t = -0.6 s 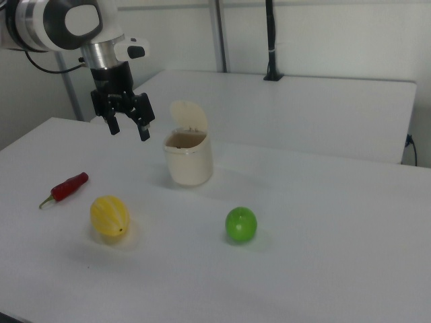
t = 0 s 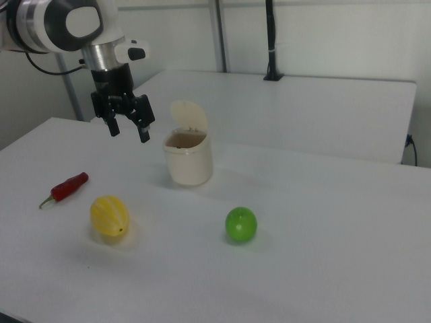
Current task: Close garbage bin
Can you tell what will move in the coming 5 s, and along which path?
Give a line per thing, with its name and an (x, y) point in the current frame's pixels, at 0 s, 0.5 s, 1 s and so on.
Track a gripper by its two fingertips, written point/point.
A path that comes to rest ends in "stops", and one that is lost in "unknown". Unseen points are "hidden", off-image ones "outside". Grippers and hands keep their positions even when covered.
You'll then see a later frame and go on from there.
gripper: (147, 141)/(120, 136) (147, 141)/(120, 136) (142, 145)/(128, 142) (136, 145)/(136, 145) (147, 146)/(147, 146) (174, 116)/(173, 116) (187, 92)/(186, 92) (192, 90)/(192, 90) (192, 95)/(192, 95) (192, 94)/(191, 94) (192, 98)/(192, 98)

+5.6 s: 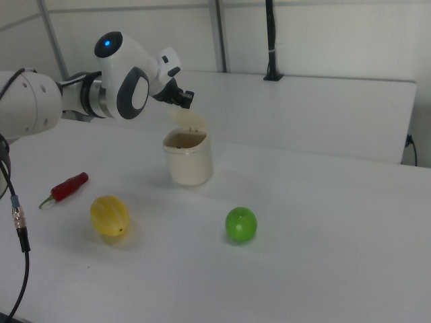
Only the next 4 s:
cream bin lid: (188, 120) (187, 126) (186, 133) (185, 137) stops
gripper: (190, 108)/(189, 108) (187, 119)/(187, 119) (185, 132)/(185, 132) (185, 143)/(185, 143) (185, 143)/(184, 143) (184, 143)/(184, 143) (179, 126)/(178, 126) (162, 127)/(162, 127) (132, 137)/(130, 137)

